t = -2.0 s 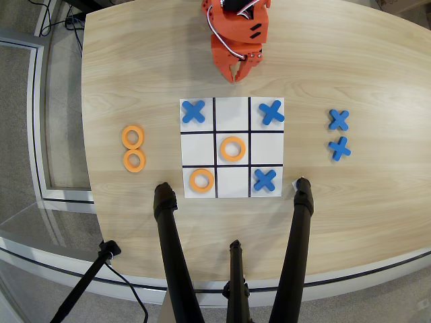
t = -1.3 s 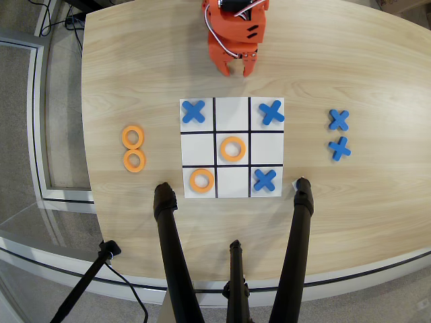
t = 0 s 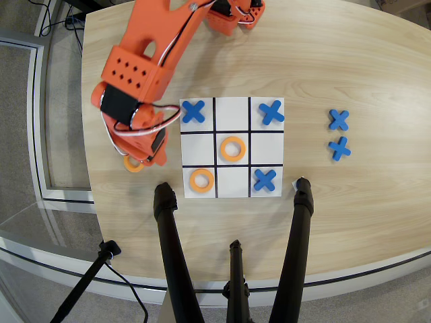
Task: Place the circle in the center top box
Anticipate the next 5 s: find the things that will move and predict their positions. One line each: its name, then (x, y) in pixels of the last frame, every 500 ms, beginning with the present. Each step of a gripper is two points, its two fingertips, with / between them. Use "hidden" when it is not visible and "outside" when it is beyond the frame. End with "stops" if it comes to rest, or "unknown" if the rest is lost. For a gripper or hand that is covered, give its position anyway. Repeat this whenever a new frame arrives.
gripper: (143, 148)/(161, 162) (127, 138)/(143, 150) (130, 134)/(145, 145) (137, 134)/(153, 145) (138, 134)/(154, 146) (134, 139)/(146, 149) (141, 136)/(144, 138) (138, 141)/(140, 142) (156, 135)/(156, 135) (216, 104)/(216, 104) (250, 132)/(250, 132)

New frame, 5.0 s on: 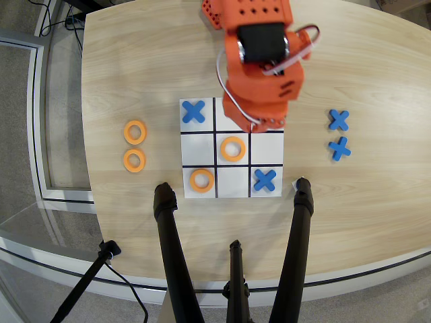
gripper: (250, 132)/(250, 132) (244, 180)/(244, 180) (230, 179)/(236, 181) (215, 131)/(229, 136) (205, 75)/(219, 78) (197, 68)/(210, 71) (154, 109)/(166, 116) (124, 140)/(133, 149) (133, 138)/(143, 146) (138, 136)/(147, 143) (149, 113)/(158, 121)

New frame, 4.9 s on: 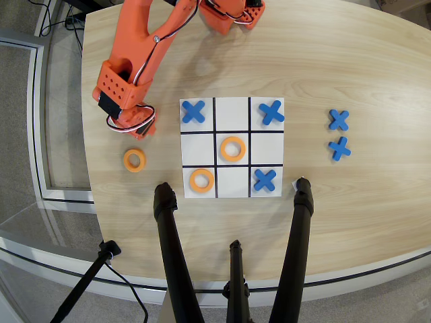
orange ring: hidden hidden hidden hidden hidden hidden hidden (225, 134) (237, 161) (233, 177) (230, 181)
gripper: (146, 116)/(156, 123) (145, 122)/(154, 130) (133, 111)/(142, 118) (137, 101)/(139, 103) (138, 106)/(141, 108) (138, 107)/(140, 109) (154, 111)/(156, 112) (223, 123)/(226, 124) (253, 162)/(256, 163) (239, 186)/(241, 186) (239, 184)/(241, 184)

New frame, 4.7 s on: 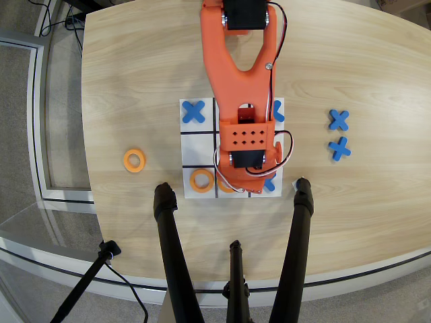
gripper: (238, 183)/(241, 184) (240, 185)/(242, 186) (240, 185)/(250, 188) (223, 195)/(237, 200) (220, 110)/(235, 114) (229, 75)/(243, 76) (223, 80)/(224, 80) (179, 46)/(179, 46) (172, 15)/(172, 15) stops

